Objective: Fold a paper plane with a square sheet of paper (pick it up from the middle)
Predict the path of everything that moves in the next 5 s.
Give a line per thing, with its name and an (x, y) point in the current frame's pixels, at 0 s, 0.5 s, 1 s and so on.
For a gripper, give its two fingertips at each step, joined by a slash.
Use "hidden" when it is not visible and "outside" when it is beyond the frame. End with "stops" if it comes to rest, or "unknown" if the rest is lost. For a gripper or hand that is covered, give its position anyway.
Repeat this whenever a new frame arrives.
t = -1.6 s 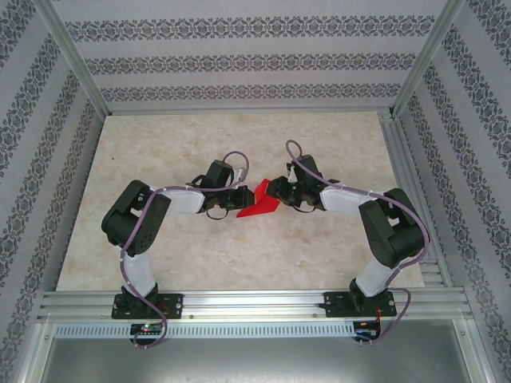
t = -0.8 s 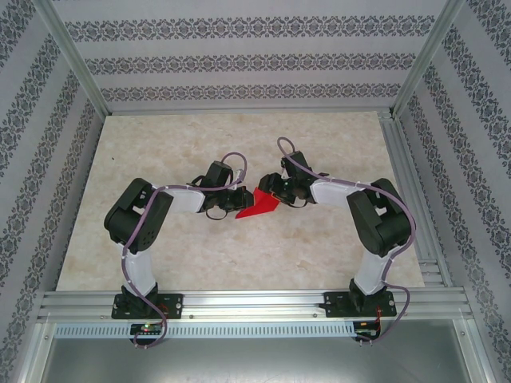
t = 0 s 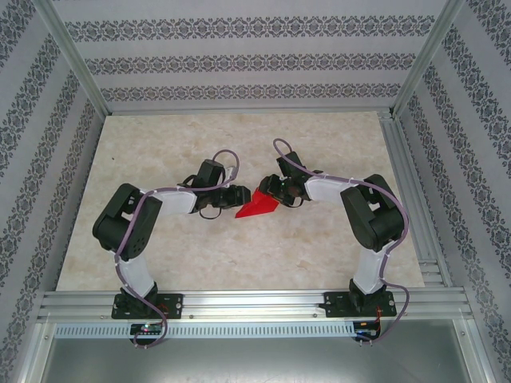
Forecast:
robot's left gripper: (243, 201)/(251, 199) (244, 204)/(251, 203) (248, 206)/(254, 207) (249, 208)/(251, 208) (251, 211)/(253, 211) (253, 212)/(254, 212) (254, 212)/(256, 212) (246, 203)/(254, 201) (252, 202)/(258, 201) (255, 207)/(260, 206) (253, 208)/(258, 207)

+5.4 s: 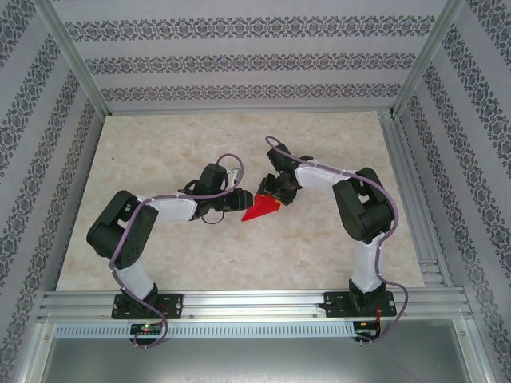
robot's left gripper: (250, 203)/(254, 202) (253, 204)/(256, 203) (256, 203)/(258, 203) (256, 205)/(256, 205) (255, 206)/(256, 206) (255, 207)/(255, 206) (255, 206)/(256, 206) (255, 201)/(260, 200) (254, 208)/(259, 207) (255, 214)/(261, 213) (253, 213)/(259, 212)

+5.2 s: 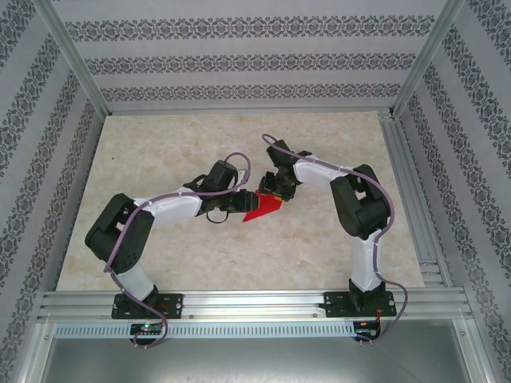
robot's right gripper: (264, 195)/(276, 199) (264, 195)/(276, 199) (264, 195)/(276, 199) (264, 195)/(276, 199) (264, 195)/(276, 200) (265, 196)/(276, 200) (263, 195)/(276, 200) (263, 195)/(277, 200) (262, 195)/(276, 200) (263, 190)/(276, 194) (254, 189)/(258, 191)

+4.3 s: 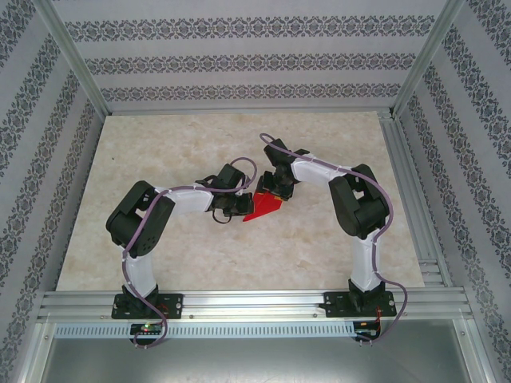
robot's right gripper: (262, 193)/(276, 198) (260, 182)/(267, 184) (256, 196)/(259, 197) (259, 196)/(262, 197) (261, 196)/(262, 197) (269, 189)/(271, 190) (284, 175)/(287, 177) (267, 177)/(270, 178) (259, 197)/(261, 197) stops

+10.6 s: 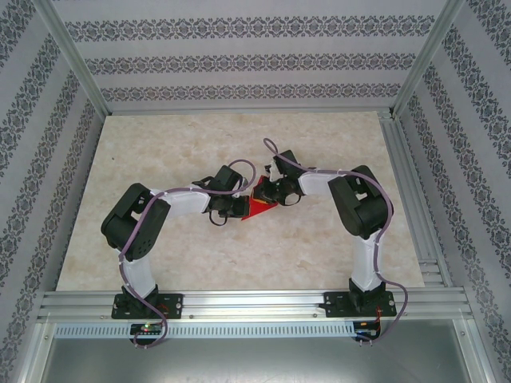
red folded paper: (263, 196) (262, 196) (262, 196) (262, 196) (261, 196) (260, 196) (260, 197) (259, 197) (259, 194) (254, 179) (249, 168)
robot's left gripper: (246, 214)/(247, 214) (247, 214)/(247, 214) (247, 214)/(247, 214) (247, 214)/(247, 214) (247, 214)/(247, 214) (247, 214)/(247, 214) (240, 207)/(251, 206) (226, 207)/(243, 202) (230, 209)/(245, 204) (222, 206)/(238, 195) (233, 185)/(241, 177)
robot's right gripper: (254, 198)/(255, 199) (277, 179)/(278, 180) (263, 176)/(265, 177) (251, 196)/(252, 197) (248, 192)/(250, 193) (249, 184)/(251, 186) (259, 168)/(268, 173) (258, 189)/(266, 194) (254, 187)/(259, 190) (251, 177)/(252, 177) (245, 156)/(245, 157)

